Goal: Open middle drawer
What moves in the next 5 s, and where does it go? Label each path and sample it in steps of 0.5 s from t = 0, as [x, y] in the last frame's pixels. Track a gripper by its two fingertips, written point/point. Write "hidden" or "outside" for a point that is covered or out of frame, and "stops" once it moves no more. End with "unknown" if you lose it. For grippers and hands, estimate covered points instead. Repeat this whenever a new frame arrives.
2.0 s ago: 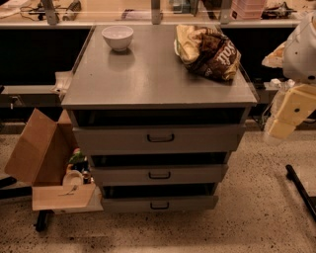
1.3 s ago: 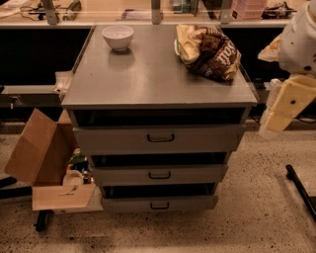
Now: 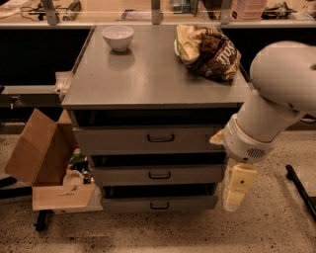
robot gripper: [210, 141]/[229, 209] [205, 158]/[222, 221] [200, 167]/[214, 225] [195, 172]/[206, 226] [190, 177]/[197, 227] [190, 173]/[198, 221] [194, 167]/[202, 213] [196, 163]/[203, 206] [196, 160]/[202, 201] [194, 162]/[197, 192] [194, 162]/[194, 179]

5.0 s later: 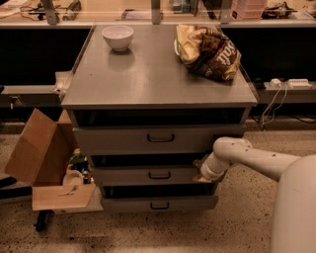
gray drawer with black handle: [159, 170] [159, 171] [159, 172] [159, 174] [159, 176] stops
robot gripper: [194, 162]/[194, 179] [194, 164]/[194, 176] [194, 166]/[194, 176] [194, 168]/[194, 178] [194, 172]/[195, 181] [193, 174]/[194, 183] [193, 175]/[194, 184] [193, 170]/[196, 192] [192, 166]/[199, 199] [191, 164]/[200, 207] [190, 169]/[200, 213]

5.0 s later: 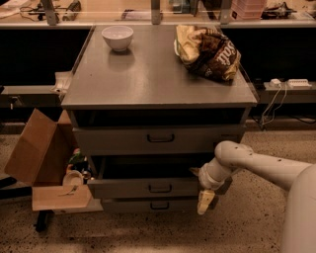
gray drawer with black handle: [159, 178] [159, 179] [160, 182] [160, 185] [160, 187] stops
robot gripper: [190, 169]/[200, 213] [189, 177]/[195, 211] [190, 184]/[192, 201] [190, 190]/[192, 201] [190, 193]/[192, 203] [190, 193]/[192, 203] [190, 195]/[192, 204] [190, 195]/[192, 205] [190, 195]/[192, 205] [189, 195]/[193, 209] [188, 195]/[196, 220]

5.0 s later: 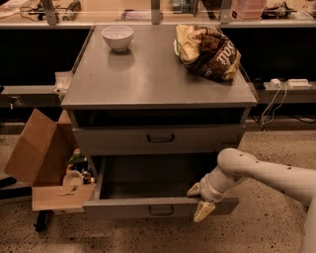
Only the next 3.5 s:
gray drawer with black handle: [160, 189] [160, 189] [160, 190] [160, 192] [161, 196] stops
robot gripper: [188, 195]/[196, 220] [187, 187]/[202, 234] [187, 194]/[199, 234] [188, 201]/[195, 228] [190, 208]/[194, 224] [190, 209]/[194, 224] [191, 210]/[195, 226] [190, 202]/[205, 243]

